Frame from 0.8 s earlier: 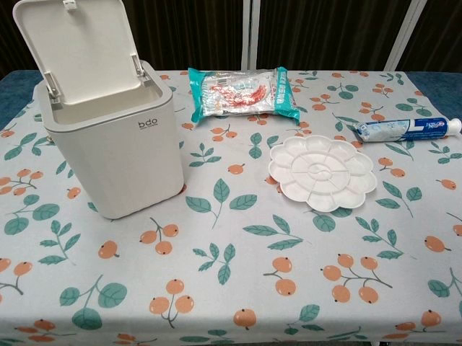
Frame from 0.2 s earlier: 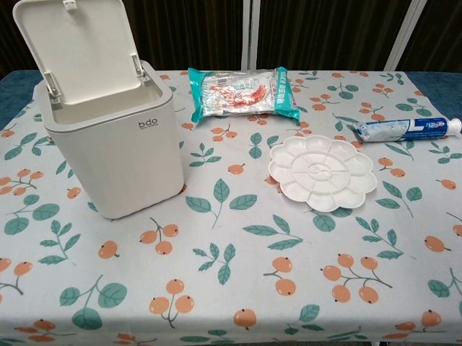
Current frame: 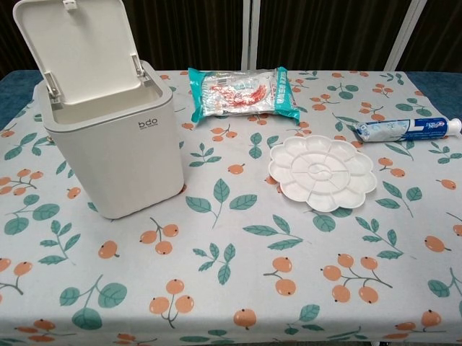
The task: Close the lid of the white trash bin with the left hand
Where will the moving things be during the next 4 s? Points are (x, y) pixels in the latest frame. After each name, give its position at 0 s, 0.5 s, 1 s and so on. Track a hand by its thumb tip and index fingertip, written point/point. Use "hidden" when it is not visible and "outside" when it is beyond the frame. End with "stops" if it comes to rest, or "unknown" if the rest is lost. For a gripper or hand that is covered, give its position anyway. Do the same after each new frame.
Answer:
white trash bin lid: (81, 48) (81, 48) (81, 48) (90, 64) (99, 84) (105, 94) stops
left robot hand: outside outside outside (0, 112)/(59, 66) (12, 132)/(75, 85) (29, 164)/(88, 100) (33, 176)/(86, 100) (31, 175)/(81, 99) outside

